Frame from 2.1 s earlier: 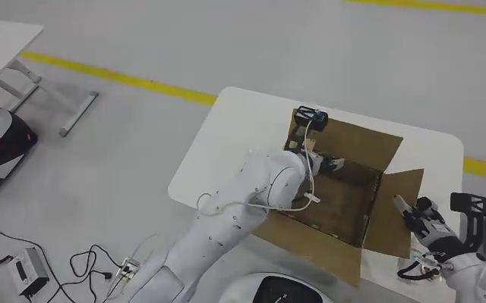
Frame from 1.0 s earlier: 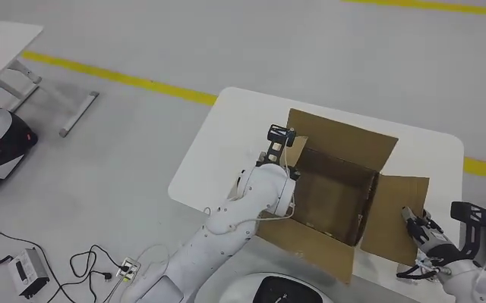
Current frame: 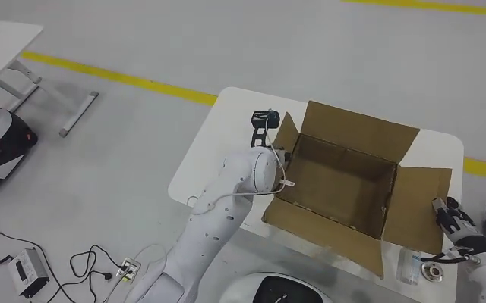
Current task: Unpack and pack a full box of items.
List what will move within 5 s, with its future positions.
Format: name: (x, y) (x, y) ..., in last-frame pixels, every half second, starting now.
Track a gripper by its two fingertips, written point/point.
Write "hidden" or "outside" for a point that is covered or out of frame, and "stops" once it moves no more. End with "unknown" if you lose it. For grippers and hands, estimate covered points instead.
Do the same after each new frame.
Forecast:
robot's left gripper: (281, 151)/(283, 152) (248, 149)/(290, 149) (238, 145)/(283, 143) (233, 146)/(276, 146) (242, 136)/(291, 138) (245, 139)/(294, 140) (228, 144)/(276, 150) (214, 172)/(256, 182) (215, 176)/(256, 190) (216, 184)/(253, 199) (220, 187)/(257, 198)
robot's right gripper: (434, 198)/(435, 199) (428, 196)/(429, 197) (427, 199)/(428, 199) (427, 200)/(427, 201) (470, 173)/outside outside outside (484, 155)/(484, 155) stops

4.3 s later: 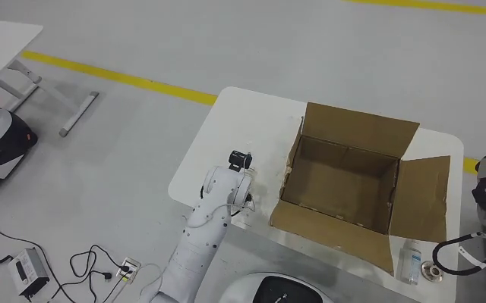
clear plastic water bottle: (241, 192) (241, 192) (241, 192) (241, 192) (241, 192) (240, 183) (252, 140) (270, 119) (301, 114) (339, 167) (339, 173)
robot's left gripper: (217, 185)/(254, 200) (218, 186)/(255, 197) (222, 188)/(255, 198) (231, 191)/(246, 196) (222, 190)/(252, 199) (228, 187)/(246, 192) (240, 148)/(261, 151) (265, 124)/(289, 130) (293, 122)/(317, 129) (328, 173)/(353, 181) (329, 181)/(353, 189)
robot's right gripper: (483, 155)/(484, 155) (483, 155)/(484, 155) (483, 155)/(484, 155) (483, 155)/(484, 155) (483, 155)/(484, 155) (483, 155)/(484, 155) (483, 155)/(484, 155) (483, 155)/(484, 155) outside outside outside

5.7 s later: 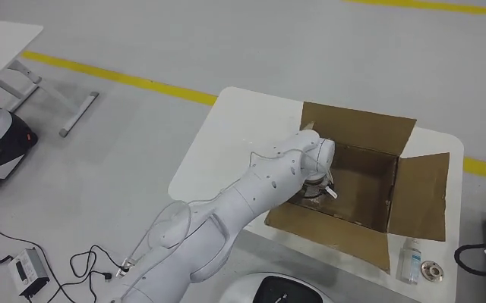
open cardboard box: (352, 186) (342, 186) (341, 186) (340, 186) (340, 186) (338, 184) (332, 177) (350, 179) (365, 180) stops
clear plastic water bottle: (316, 186) (316, 189) (316, 189) (316, 190) (316, 190) (315, 189) (317, 187) (336, 188) (368, 193) (376, 195) (360, 190)
robot's left gripper: (308, 188)/(330, 195) (308, 186)/(332, 194) (299, 173)/(342, 188) (299, 131)/(345, 153) (280, 129)/(326, 151) (273, 137)/(314, 161) (272, 144)/(305, 161) (301, 148)/(302, 148) (304, 147)/(305, 147) (279, 144)/(316, 144) (277, 139)/(324, 140)
robot's right gripper: outside outside outside outside outside (464, 161)/outside (446, 170)/outside (449, 169)/outside (427, 178)/(482, 185) (393, 175)/(446, 183) (408, 181)/(437, 192)

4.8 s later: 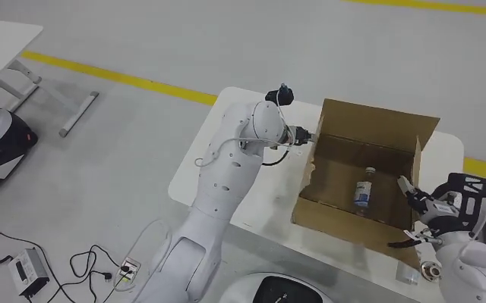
open cardboard box: (361, 181) (365, 180) (362, 176) (356, 170) (353, 170) (350, 171) (347, 170) stops
clear plastic water bottle: (364, 192) (354, 188) (326, 178) (307, 168) (312, 170) (319, 173) (326, 177) (333, 180) (330, 179) (327, 178) (324, 177)
robot's left gripper: (275, 140)/(321, 139) (283, 147)/(330, 151) (294, 150)/(342, 158) (276, 151)/(317, 157) (291, 149)/(292, 149) (288, 144)/(288, 144) (283, 142)/(284, 142) (275, 146)/(285, 144) (254, 137)/(298, 131) (264, 130)/(312, 127) (264, 130)/(312, 127)
robot's right gripper: (394, 178)/(442, 189) (430, 186)/(434, 188) (444, 187)/(445, 188) (433, 197)/(433, 198) (429, 201)/(429, 202) (429, 195)/(429, 195) (429, 186)/(430, 186) (421, 193)/(421, 193) (421, 184)/(435, 199) outside outside

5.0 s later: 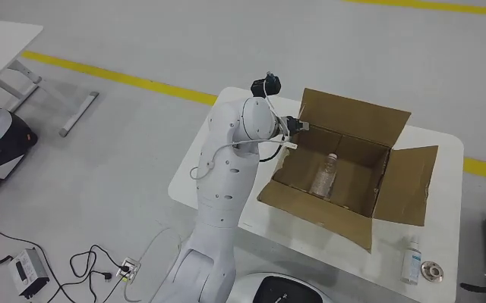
small spray bottle: (411, 262) (411, 262) (411, 262) (411, 262) (411, 262) (409, 262) (407, 262) (428, 250) (475, 226) (454, 211) (416, 186)
robot's right gripper: outside (459, 256)/(459, 256) (437, 267)/(438, 268) (426, 266)/(427, 266) (411, 260)/(442, 264) (402, 261)/(429, 264) (394, 264)/(423, 268) (404, 261)/(418, 264) (466, 220)/(482, 225) (427, 201)/(443, 204) (409, 186)/(425, 188)

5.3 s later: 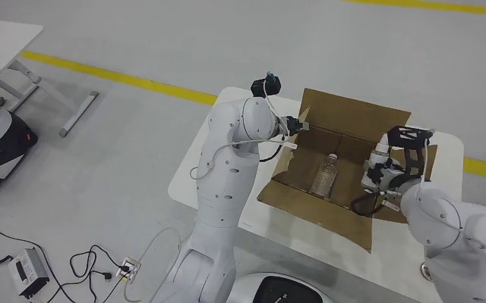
small spray bottle: (377, 163) (352, 176) (343, 183) stops
robot's right gripper: (365, 164)/(379, 166) (345, 177)/(357, 180) (338, 182)/(357, 186) (330, 157)/(376, 171) (432, 144)/(454, 151) (473, 250)/(474, 250) (448, 276)/(465, 279) (424, 271)/(461, 275) (423, 273)/(454, 279) (422, 272)/(452, 277) (419, 272)/(445, 277)

